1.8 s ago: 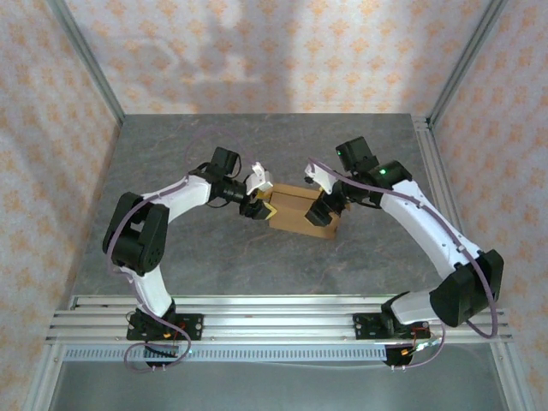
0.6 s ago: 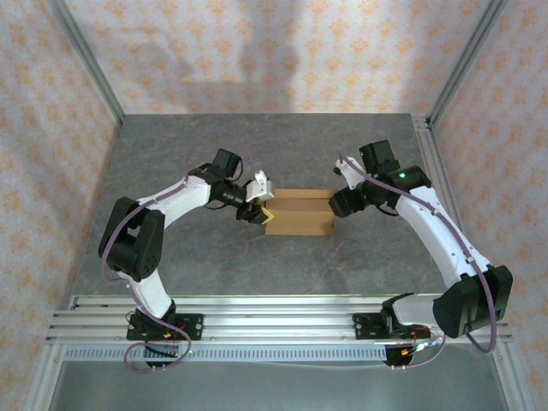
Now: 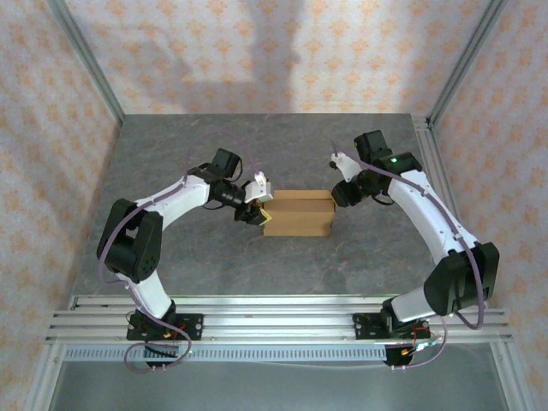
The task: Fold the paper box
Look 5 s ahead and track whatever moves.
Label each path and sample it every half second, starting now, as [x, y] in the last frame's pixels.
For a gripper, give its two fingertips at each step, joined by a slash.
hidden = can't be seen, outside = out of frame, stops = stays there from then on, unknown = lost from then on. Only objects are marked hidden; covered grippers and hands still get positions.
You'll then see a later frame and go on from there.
robot's left gripper: [270, 207]/[270, 218] [270, 207]/[270, 218] [272, 202]/[272, 214] [271, 201]/[272, 215] [269, 194]/[274, 216] [254, 185]/[271, 208] [243, 179]/[264, 193] [251, 191]/[261, 196] [254, 188]/[261, 192] [260, 190]/[263, 192] [261, 187]/[266, 189]

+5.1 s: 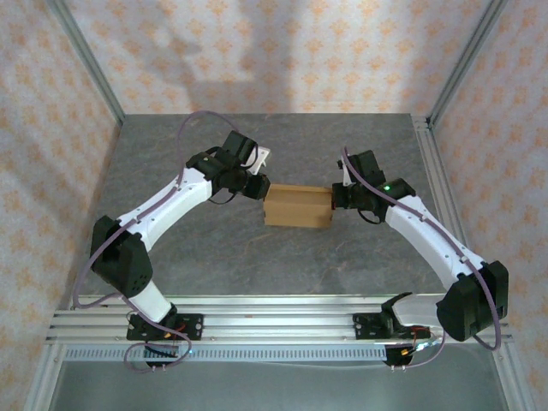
brown cardboard box: [298, 205] [298, 205] [297, 204] [297, 204] [299, 208] [301, 211] [301, 212] [301, 213] [301, 215] stops
robot's left gripper: [261, 187]/[266, 189] [263, 189]/[264, 190] [265, 186]/[265, 186] [266, 185]/[266, 185] [267, 188]/[267, 188] [269, 189]/[269, 189] [269, 193]/[270, 193] [268, 194]/[268, 194] [265, 195]/[269, 196] [256, 200]/[269, 203] [258, 201]/[271, 204]
robot's right gripper: [338, 195]/[338, 195] [338, 195]/[338, 195] [337, 196]/[337, 196] [336, 196]/[336, 196] [332, 203]/[341, 202] [335, 182]/[355, 185] [338, 183]/[353, 191] [332, 193]/[343, 201] stops

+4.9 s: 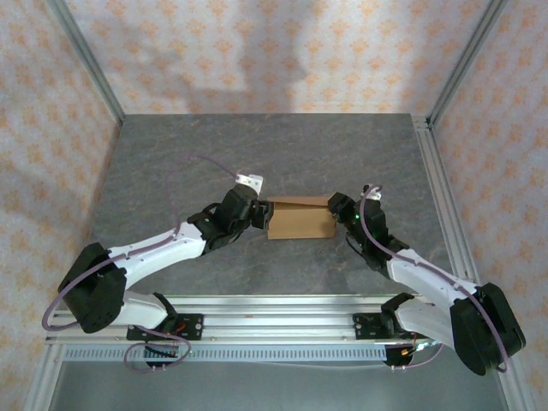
robot's left gripper: [259, 201]/[271, 204] [255, 202]/[274, 207] [259, 200]/[278, 207] [257, 191]/[277, 192] [267, 200]/[273, 200] [266, 200]/[270, 200] [258, 199]/[271, 200] [245, 198]/[273, 198] [250, 203]/[276, 202] [214, 184]/[241, 177] [199, 191]/[226, 183]
robot's right gripper: [333, 196]/[339, 200] [335, 197]/[342, 200] [333, 199]/[341, 201] [333, 199]/[341, 201] [333, 199]/[340, 201] [333, 197]/[337, 198] [322, 196]/[336, 199] [323, 196]/[342, 203] [325, 197]/[344, 203] [303, 183]/[328, 165] [276, 211]/[280, 182]

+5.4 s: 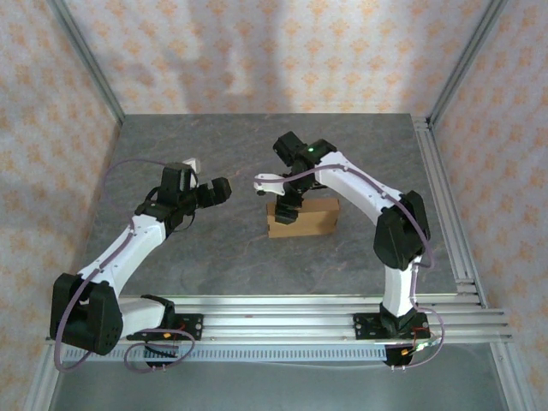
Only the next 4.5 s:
brown cardboard box: [302, 218] [302, 216] [299, 206] [293, 191] [287, 176] [284, 171] stops
robot's left gripper: [199, 194]/[226, 186] [200, 194]/[227, 187] [200, 194]/[227, 187] [196, 199]/[223, 192] [186, 202]/[213, 191] [185, 203]/[211, 192] [181, 199]/[208, 189] [168, 194]/[199, 193] stops
robot's right gripper: [278, 219]/[279, 198] [280, 212]/[280, 199] [281, 214]/[282, 203] [285, 195]/[286, 183] [266, 175]/[267, 163] [263, 184]/[265, 162] [268, 199]/[278, 170] [330, 192]/[358, 179] [360, 193]/[389, 194] [364, 187]/[391, 191]

